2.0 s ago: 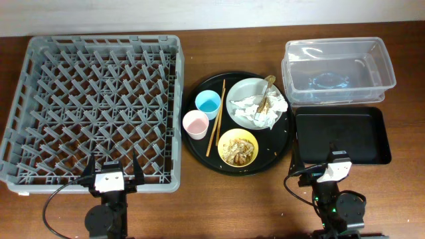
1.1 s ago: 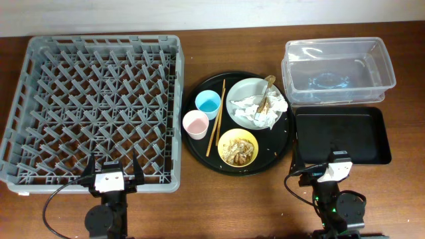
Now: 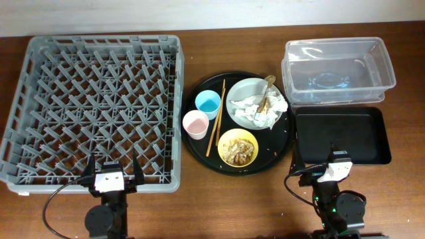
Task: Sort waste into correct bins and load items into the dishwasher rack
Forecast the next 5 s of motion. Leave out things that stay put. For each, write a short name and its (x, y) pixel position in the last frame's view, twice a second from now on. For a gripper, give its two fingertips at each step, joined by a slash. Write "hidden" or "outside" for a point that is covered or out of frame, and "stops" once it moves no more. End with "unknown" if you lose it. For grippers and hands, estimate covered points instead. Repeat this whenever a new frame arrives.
robot's left gripper: (95, 155)/(132, 151) (95, 155)/(132, 151) (95, 155)/(132, 151) (95, 155)/(132, 151) (95, 155)/(132, 151) (95, 155)/(132, 151) (95, 155)/(132, 151) (95, 155)/(132, 151) (95, 155)/(132, 151) (81, 138)/(124, 136) (92, 80)/(129, 83)
robot's right gripper: (296, 145)/(329, 143) (296, 145)/(329, 143) (296, 145)/(329, 143) (296, 145)/(329, 143) (296, 145)/(329, 143) (296, 145)/(329, 143) (296, 145)/(329, 143) (297, 145)/(331, 143) (300, 142)/(337, 139) (307, 107)/(350, 99) (252, 83)/(281, 73)

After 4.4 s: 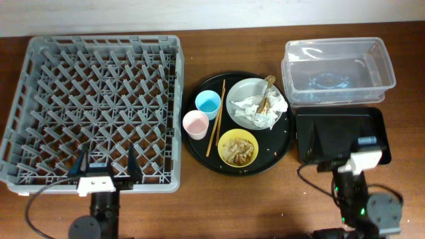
crumpled white napkin: (260, 110) (261, 110) (262, 111) (264, 112) (322, 78) stops
gold wrapper: (265, 98) hidden hidden hidden (327, 76) (328, 76) (329, 76) (329, 76) hidden (329, 76) (329, 76)
yellow bowl: (238, 147) (238, 147) (238, 147) (238, 147) (238, 147) (238, 147) (238, 147) (248, 143) (302, 121) (324, 119) (319, 118)
food scraps (rice and shells): (238, 151) (238, 151) (238, 151) (238, 151) (238, 151) (238, 151) (238, 151) (249, 147) (303, 126) (329, 124) (326, 123)
robot's left gripper: (87, 145)/(128, 142) (88, 76)/(127, 79) (97, 90)/(133, 93) stops
robot's right gripper: (315, 124)/(358, 120) (258, 78)/(289, 67) (250, 105)/(274, 102) (264, 109)/(264, 109) (335, 48)/(344, 50) (256, 87)/(284, 87) (215, 143)/(231, 139) (219, 151)/(221, 150) (269, 114)/(269, 114) (308, 114)/(308, 114) (315, 115)/(315, 115)

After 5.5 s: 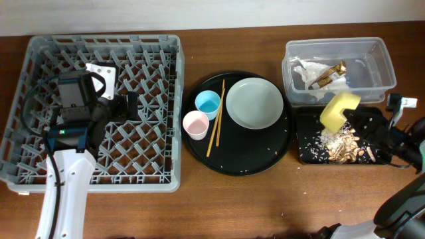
yellow bowl: (340, 111) (337, 113) (295, 129) (253, 145) (244, 148) stops
blue cup: (208, 104) (208, 104) (207, 105) (207, 106) (202, 97) (197, 86) (189, 79) (164, 67) (146, 77) (154, 116) (157, 133)
robot's left gripper: (97, 93)/(133, 96) (97, 93)/(133, 96) (97, 93)/(133, 96) (97, 93)/(133, 96) (97, 93)/(133, 96) (107, 83)/(142, 86) (181, 85)/(178, 80) (187, 83)/(186, 85) (135, 87)/(148, 78) (142, 141)/(163, 140) (140, 151)/(171, 148)
robot's right gripper: (345, 112)/(345, 112) (346, 110)/(346, 110) (246, 123)/(246, 123) (228, 151)/(235, 150) (215, 101)/(222, 101) (231, 74)/(231, 74) (198, 74)/(198, 74) (190, 75)/(199, 67) (223, 69)/(243, 65) (224, 72)/(245, 68) (226, 73)/(245, 70)

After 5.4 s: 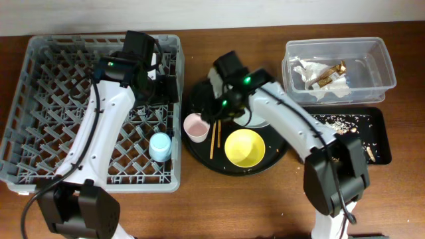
pink cup: (197, 127) (200, 95) (195, 72) (186, 70) (190, 72) (186, 79) (189, 79) (141, 101) (154, 112) (158, 113) (160, 114)
robot's left gripper: (142, 100)/(173, 95) (154, 84)/(177, 74) (188, 72)/(189, 75) (193, 74)/(193, 77) (192, 73)/(192, 76) (192, 72)/(192, 76) (189, 74)/(193, 76) (131, 100)/(152, 99) (145, 106)/(167, 106) (148, 79)/(177, 79) (169, 72)/(198, 75)
robot's right gripper: (203, 118)/(219, 115) (223, 95)/(223, 95) (198, 73)/(198, 73) (196, 64)/(196, 64) (205, 67)/(205, 67) (199, 75)/(199, 75) (198, 79)/(204, 66) (215, 77)/(237, 75) (217, 79)/(240, 78) (217, 80)/(240, 79) (235, 80)/(258, 83)

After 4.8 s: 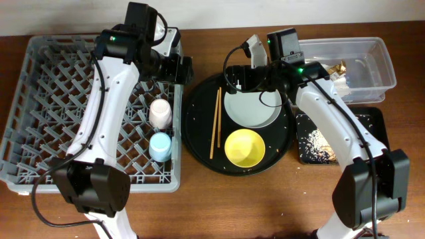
yellow bowl: (244, 148) (244, 148) (244, 148) (244, 148) (244, 144) (239, 122) (235, 100) (171, 35) (148, 52) (151, 57) (154, 58)
robot's left gripper: (163, 73)/(193, 75) (183, 77)/(213, 81) (167, 80)/(195, 78) (152, 77)/(180, 72) (100, 80)/(132, 67) (95, 83)/(128, 71) (94, 84)/(127, 71) (56, 55)/(99, 48) (54, 56)/(98, 52) stops
robot's right gripper: (217, 82)/(240, 80) (254, 97)/(280, 100) (239, 95)/(265, 93) (233, 123)/(255, 122) (227, 146)/(238, 144) (217, 134)/(232, 132) (226, 146)/(226, 146) (167, 43)/(168, 43) (146, 52)/(146, 52) (150, 53)/(150, 54) (163, 56)/(173, 63)

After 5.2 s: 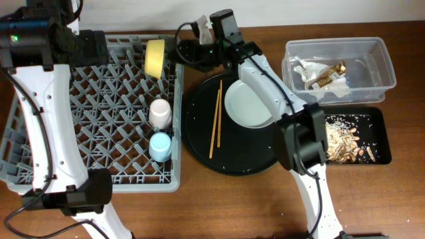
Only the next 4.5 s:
pale grey plate: (253, 102) (252, 102) (252, 97) (251, 92) (173, 33) (126, 45) (123, 58) (126, 71) (127, 76) (127, 76)
robot's left gripper: (53, 56)/(98, 52) (53, 56)/(98, 52) (53, 53)/(97, 49) (28, 58)/(76, 55) outside/(21, 46) stops
robot's right gripper: (168, 56)/(182, 61) (231, 108)/(250, 102) (232, 117)/(236, 115) (229, 99)/(229, 99) (129, 10)/(129, 10) (119, 20)/(119, 20) (116, 43)/(117, 44) (102, 20)/(127, 26) (207, 94)/(228, 92) (219, 114)/(233, 113)

